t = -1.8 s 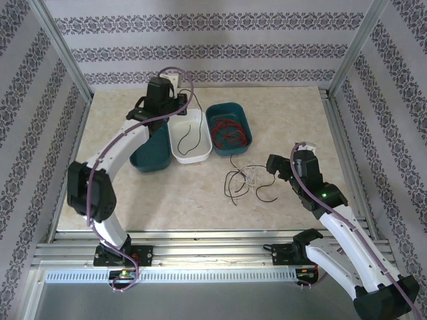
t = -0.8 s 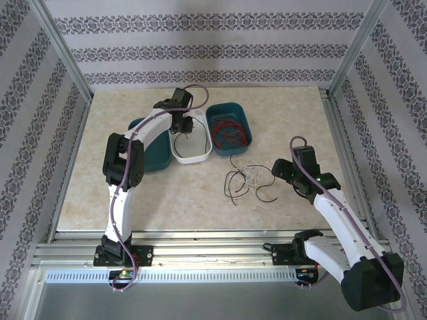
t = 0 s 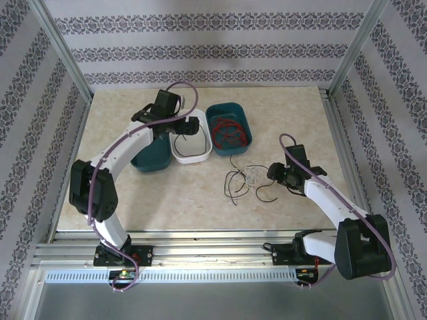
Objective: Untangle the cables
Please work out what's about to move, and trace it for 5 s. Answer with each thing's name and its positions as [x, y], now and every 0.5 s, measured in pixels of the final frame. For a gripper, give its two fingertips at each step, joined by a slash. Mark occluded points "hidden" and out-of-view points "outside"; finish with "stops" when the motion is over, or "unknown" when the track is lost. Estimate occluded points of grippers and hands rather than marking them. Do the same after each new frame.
black cable: [235, 181] [235, 181] [235, 181] [235, 181] [235, 181] [230, 181] [220, 178] [202, 171] [186, 149] [188, 129] [191, 129]
black cable: [255, 183] [255, 183] [256, 177] [256, 177] [256, 177] [258, 177] [259, 177] [262, 177] [264, 176] [266, 175] [267, 173]
robot's left gripper: [171, 124]/[194, 126] [201, 146]/[222, 151] [216, 166]/[229, 169] [222, 174]/[228, 175] [227, 175]/[228, 176] [223, 175]/[223, 175] [205, 170]/[205, 170] [188, 159]/[188, 159] [180, 128]/[180, 128] [170, 107]/[170, 107] [181, 112]/[181, 112]
robot's right gripper: [272, 173]/[284, 178] [265, 176]/[275, 180] [271, 173]/[271, 173] [272, 175]/[272, 175] [273, 175]/[273, 175] [276, 176]/[277, 176] [280, 176]/[280, 176] [284, 178]/[284, 178] [285, 177]/[286, 177] [287, 176]/[287, 177] [286, 171]/[287, 171]

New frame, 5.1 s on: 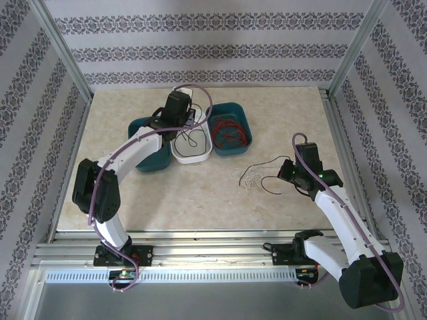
black cable: [191, 129] [189, 134] [188, 137] stops
black cable: [267, 173] [269, 169] [271, 162] [271, 150] [268, 149] [255, 151] [255, 146] [218, 128] [197, 124] [189, 127] [188, 132]
thin white cable: [252, 177] [252, 177] [254, 176] [263, 175] stops
thin white cable: [249, 179] [249, 179] [250, 179] [260, 178] [264, 179] stops
thin white cable: [251, 179] [251, 180] [253, 179] [262, 178] stops
robot's left gripper: [184, 111]/[184, 111] [183, 126]/[185, 126] [176, 125]/[190, 126] [184, 112]/[200, 114] [243, 127]/[252, 138] [254, 128]/[262, 139] [255, 126]/[256, 126] [214, 107]/[214, 107] [182, 106]/[183, 106] [179, 115]/[179, 115] [178, 130]/[178, 130]
robot's right gripper: [285, 170]/[286, 170] [284, 163]/[285, 163] [284, 155]/[285, 155] [283, 143]/[283, 143] [279, 142]/[279, 142] [268, 143]/[269, 143] [262, 145]/[270, 143] [267, 143]/[292, 143] [277, 147]/[303, 153] [279, 149]/[304, 155] [281, 152]/[303, 159]

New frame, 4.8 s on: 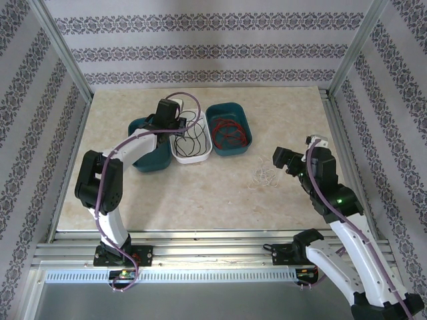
thin white cable: [266, 175] [266, 175] [266, 175] [266, 175] [266, 175] [265, 172] [265, 168] [272, 153] [281, 137] [289, 124] [291, 114]
thin white cable: [264, 179] [264, 179] [264, 179] [264, 179] [264, 179] [262, 178] [260, 176] [255, 176] [249, 179] stops
thin white cable: [266, 178] [266, 178] [266, 178] [266, 178] [266, 178] [264, 177] [263, 175] [261, 172] [260, 171] [262, 171] [262, 180]
robot's left gripper: [178, 122]/[178, 122] [178, 132]/[184, 133] [172, 106]/[192, 110] [179, 124]/[201, 129] [212, 147]/[233, 156] [230, 160]/[244, 166] [249, 167]/[257, 171] [252, 171]/[252, 171] [234, 175]/[234, 175] [217, 171]/[217, 171] [229, 157]/[241, 164]
robot's right gripper: [280, 150]/[305, 157] [279, 159]/[296, 165] [272, 165]/[286, 168] [268, 166]/[280, 166] [272, 165]/[282, 167] [273, 163]/[274, 163] [276, 156]/[276, 156] [283, 147]/[284, 147] [299, 131]/[300, 131] [306, 121]/[306, 121] [311, 107]/[311, 107]

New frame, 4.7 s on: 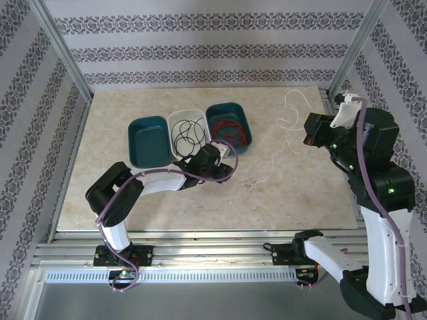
black cable: [190, 138] [190, 138] [190, 138] [190, 138] [190, 138] [190, 138] [190, 138] [191, 139] [193, 144] [196, 149] [198, 151]
black cable: [189, 138] [189, 138] [189, 138] [189, 138] [189, 138] [189, 138] [189, 138] [189, 139] [192, 143] [196, 148] [198, 151]
black cable: [189, 135] [189, 135] [189, 135] [189, 135] [189, 135] [189, 135] [189, 135] [189, 136] [192, 141] [195, 146] [197, 149]
thin white cable: [292, 118] [290, 112] [253, 135] [235, 136] [210, 129] [166, 126] [157, 139] [157, 151] stops
thin white cable: [263, 172] [262, 185] stops
white plastic bin: [189, 136] [189, 136] [189, 136] [189, 136] [189, 136] [189, 136] [189, 136] [190, 137] [193, 144] [197, 150] [199, 152]
robot's left gripper: [221, 166]/[229, 170] [227, 146]/[243, 155] [209, 111]/[230, 122] [214, 118]/[228, 126] [211, 123]/[211, 123] [157, 114]/[157, 114] [144, 129]/[144, 129] [140, 135]/[156, 132] [194, 147]/[208, 152] [226, 164]/[238, 172] [223, 153]/[233, 162]
robot's right gripper: [308, 115]/[309, 115] [302, 109]/[302, 109] [264, 132]/[264, 132] [245, 131]/[245, 131] [236, 131]/[245, 129] [258, 151]/[270, 153] [264, 171]/[275, 174] [272, 177]/[282, 180] stops

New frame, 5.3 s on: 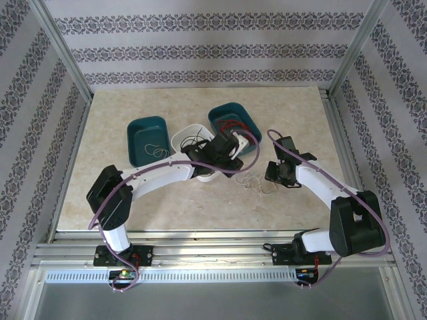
black cable: [198, 151] [198, 150] [195, 146] [193, 141] stops
black cable: [198, 151] [198, 149] [195, 145] [193, 140] stops
black cable: [197, 149] [196, 148] [194, 143] [192, 138] stops
thin white cable: [248, 181] [248, 181] [248, 181] [248, 181] [248, 181] [248, 181] [246, 181] [225, 170] [200, 157] [175, 144] [155, 144]
thin white cable: [262, 185] [262, 185] [261, 185] [259, 185] [259, 185] [259, 185] [262, 185] [271, 181] [281, 175] [290, 169] [282, 164]
white plastic bin: [199, 152] [198, 150] [196, 145] [193, 139] stops
robot's left gripper: [232, 159]/[238, 163] [222, 182]/[225, 183] [211, 173]/[212, 174] [208, 170]/[211, 173] [231, 165]/[238, 170] [232, 170]/[238, 175] [232, 172]/[232, 172] [218, 173]/[218, 173] [199, 154]/[199, 154] [169, 143]/[169, 143] [143, 137]/[143, 137]
robot's right gripper: [270, 176]/[277, 178] [263, 176]/[269, 178] [260, 172]/[267, 176] [256, 173]/[264, 177] [274, 176]/[283, 182] [274, 188]/[283, 193] [273, 190]/[280, 193] [282, 183]/[283, 184] [299, 172]/[300, 172] [305, 166]/[306, 166] [302, 161]/[303, 161]

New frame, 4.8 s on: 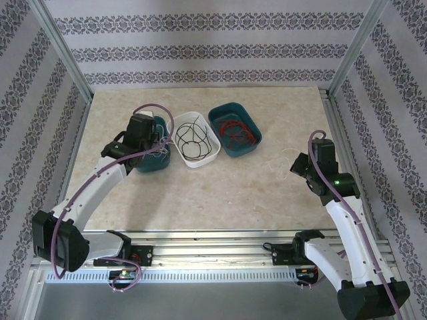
thin white cable: [160, 142] [147, 147] [143, 149] stops
thin white cable: [282, 164] [282, 165] [282, 165] [268, 164] [253, 162] [244, 158] [212, 144] [162, 127] [152, 128] [151, 136] [151, 143]
robot's left gripper: [148, 137]/[148, 137] [140, 137]/[142, 137] [138, 138]/[150, 138] [166, 134]/[181, 135] [229, 141]/[239, 150] [241, 146]/[245, 151] [223, 136]/[223, 136] [163, 104]/[163, 104] [146, 110]/[146, 110] [147, 129]/[147, 129] [143, 134]/[152, 133]
robot's right gripper: [303, 161]/[304, 162] [301, 161]/[302, 161] [300, 161]/[301, 161] [294, 157]/[294, 157] [272, 153]/[273, 153] [259, 150]/[260, 150] [253, 147]/[262, 148] [242, 141]/[252, 141] [234, 134]/[244, 133] [224, 134]/[234, 133] [219, 137]/[229, 136]

